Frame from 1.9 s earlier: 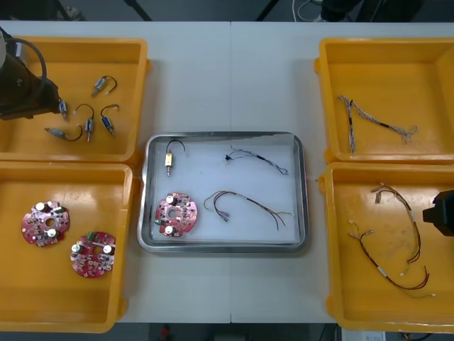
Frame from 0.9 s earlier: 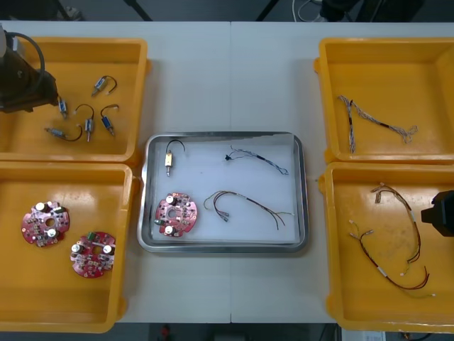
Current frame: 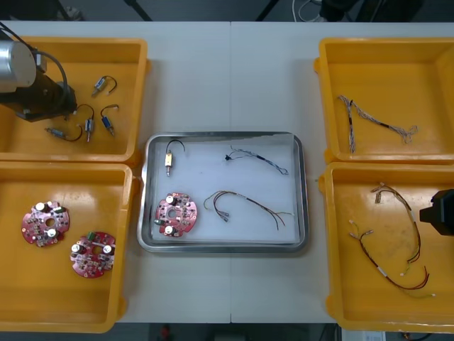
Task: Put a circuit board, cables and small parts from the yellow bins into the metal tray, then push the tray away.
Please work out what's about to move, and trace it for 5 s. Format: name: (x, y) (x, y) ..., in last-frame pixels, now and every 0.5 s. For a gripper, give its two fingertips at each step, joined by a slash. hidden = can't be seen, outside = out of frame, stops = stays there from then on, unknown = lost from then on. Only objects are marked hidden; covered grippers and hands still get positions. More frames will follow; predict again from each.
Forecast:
small blue solenoid with wire: (62, 107) (62, 107) (59, 105) hidden hidden hidden hidden hidden hidden (189, 170) (189, 170)
robot's left gripper: (74, 110)/(54, 115) (69, 111)/(62, 113) (65, 109)/(58, 111) (65, 101)/(57, 101) (87, 105)/(79, 104) (149, 133)/(141, 132) (186, 161)/(179, 159) (195, 174)/(188, 173) (204, 177)/(183, 173) (195, 171)/(173, 166) (163, 146)/(138, 145)
robot's right gripper: (420, 217)/(449, 220) (420, 217)/(448, 221) (418, 217)/(447, 221) (418, 217)/(447, 221) (418, 218)/(446, 221) (418, 218)/(446, 221) (418, 218)/(446, 221) (418, 217)/(446, 221) (418, 217)/(446, 221) (413, 216)/(441, 218) (357, 205)/(380, 196)

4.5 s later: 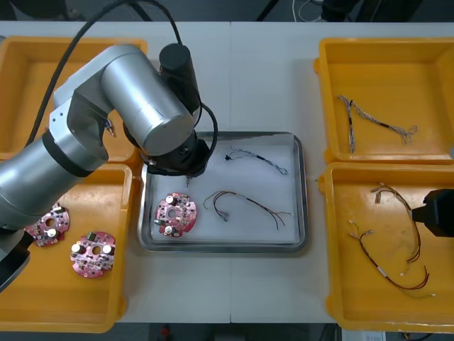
small blue solenoid with wire: (189, 170) (189, 170) (189, 170) (189, 170) (189, 170) (189, 170) (189, 168) (189, 156) (192, 135) (197, 111) (201, 90)
metal tray: (223, 193) (223, 193) (223, 193) (223, 193) (223, 193) (223, 193) (223, 191) (222, 178) (225, 155) (229, 131) (231, 109)
robot's left gripper: (195, 171)/(173, 166) (163, 146)/(138, 145) (97, 143)/(71, 145) (57, 159)/(30, 161) (37, 189)/(9, 193) (35, 195)/(8, 199) stops
robot's right gripper: (413, 216)/(441, 218) (357, 205)/(380, 196) (292, 217)/(307, 194) (253, 232)/(257, 205) (226, 256)/(228, 230) (228, 263)/(228, 238) (224, 254)/(224, 244) (222, 236)/(222, 229) (229, 211)/(229, 205) (228, 182)/(228, 176) (233, 153)/(234, 148)

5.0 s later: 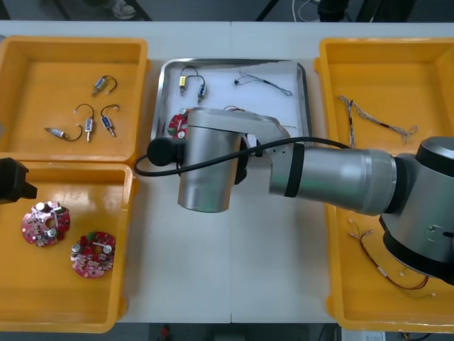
small blue solenoid with wire: (201, 90) (196, 75) (204, 63) hidden hidden (204, 62) stops
metal tray: (231, 109) (226, 92) (232, 80) stops
robot's right gripper: (233, 153)/(234, 148) (228, 138)/(228, 133) (233, 125)/(233, 120) (228, 132)/(232, 111) (222, 150)/(229, 126) (253, 146)/(271, 128) (319, 144)/(342, 140) (400, 164)/(426, 166) (427, 186)/outside (434, 198)/outside (434, 198)/outside

